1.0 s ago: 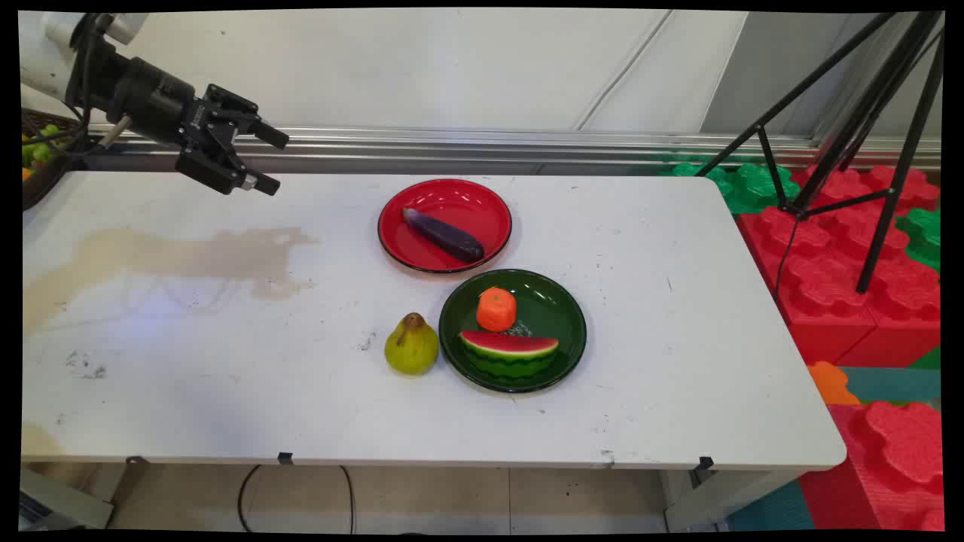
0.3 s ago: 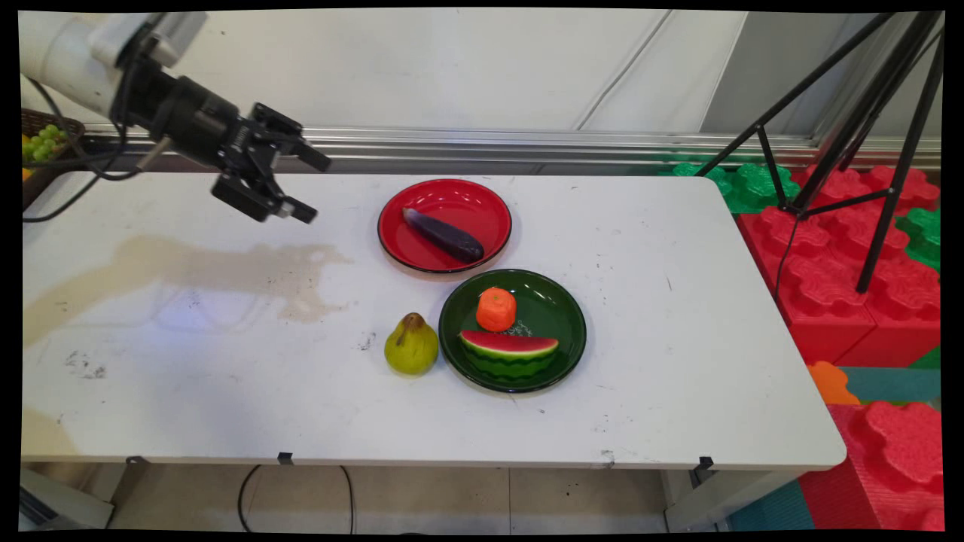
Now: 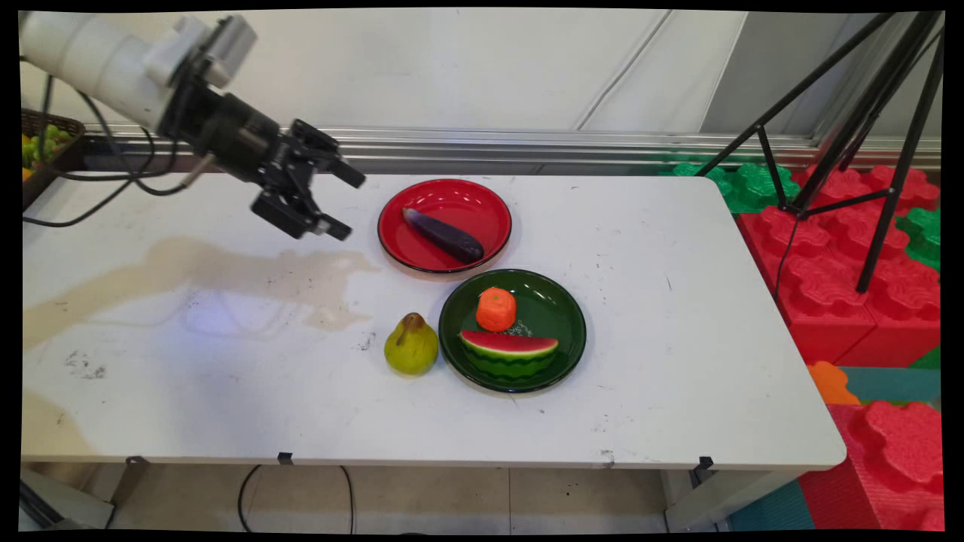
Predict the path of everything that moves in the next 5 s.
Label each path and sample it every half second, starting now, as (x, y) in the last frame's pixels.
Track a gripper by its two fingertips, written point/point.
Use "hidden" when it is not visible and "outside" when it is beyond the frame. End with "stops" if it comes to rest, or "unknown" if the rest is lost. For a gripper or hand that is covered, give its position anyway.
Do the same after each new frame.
orange carrot chunk: (497, 309) (497, 309) (497, 309) (497, 309) (497, 309) (498, 309) (498, 309) (497, 306) (493, 300) (483, 288) (457, 272)
black two-finger gripper: (349, 232)/(363, 182) (404, 266)/(416, 217) (447, 289)/(459, 241) (477, 306)/(488, 263) (490, 316)/(499, 279) (496, 316)/(502, 284) (502, 316)/(506, 289) (503, 314)/(506, 289) (499, 308)/(503, 284) (489, 297)/(494, 272) (463, 281)/(469, 255)

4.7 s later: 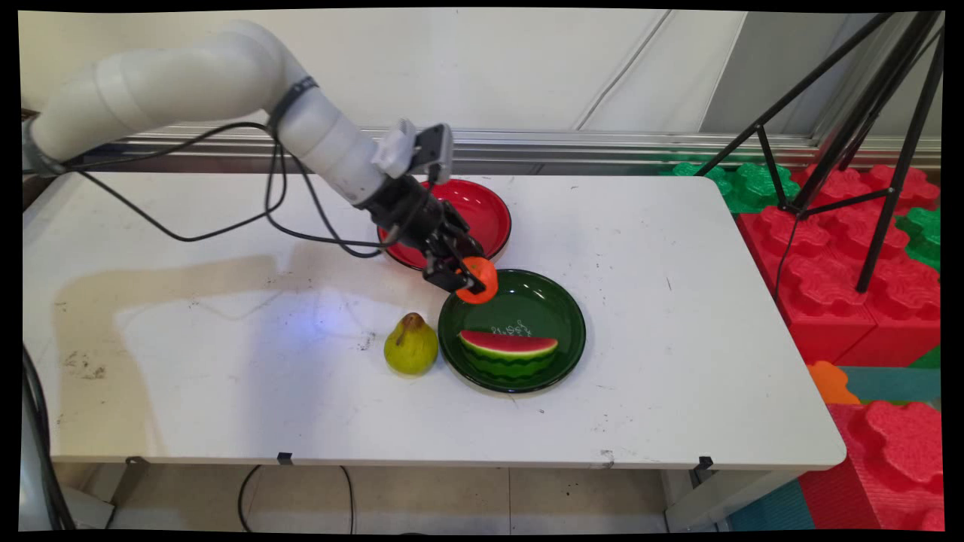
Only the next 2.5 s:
orange carrot chunk: (476, 280) (441, 265) (403, 257) (358, 270) (330, 286) (325, 295)
black two-finger gripper: (482, 289)/(488, 263) (446, 274)/(453, 248) (406, 266)/(414, 239) (362, 278)/(369, 252) (334, 296)/(342, 269) (328, 303)/(336, 277)

